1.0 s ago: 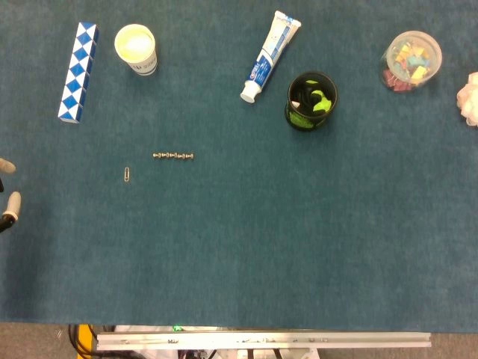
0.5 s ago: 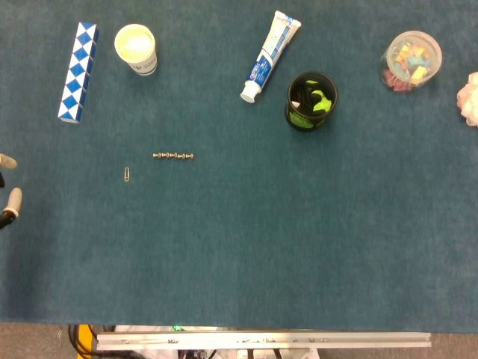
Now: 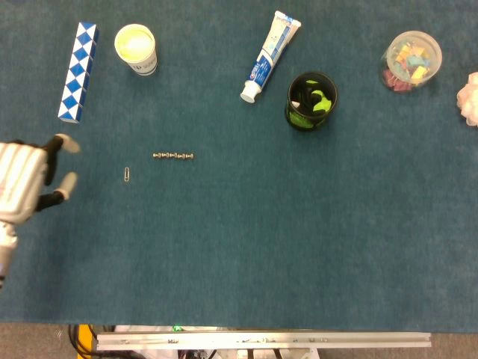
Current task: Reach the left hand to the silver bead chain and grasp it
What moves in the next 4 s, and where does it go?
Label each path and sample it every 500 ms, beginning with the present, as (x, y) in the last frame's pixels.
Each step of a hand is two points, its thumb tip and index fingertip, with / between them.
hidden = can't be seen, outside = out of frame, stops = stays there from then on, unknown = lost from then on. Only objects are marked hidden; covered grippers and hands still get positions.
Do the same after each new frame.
left robot hand: (72, 175)/(78, 149) (126, 171)/(136, 141) (147, 164)/(152, 142) (150, 162)/(152, 146) (155, 159)/(156, 148) (157, 158)/(158, 150) (159, 157)/(159, 150) (158, 155)/(158, 148) (155, 152)/(155, 146)

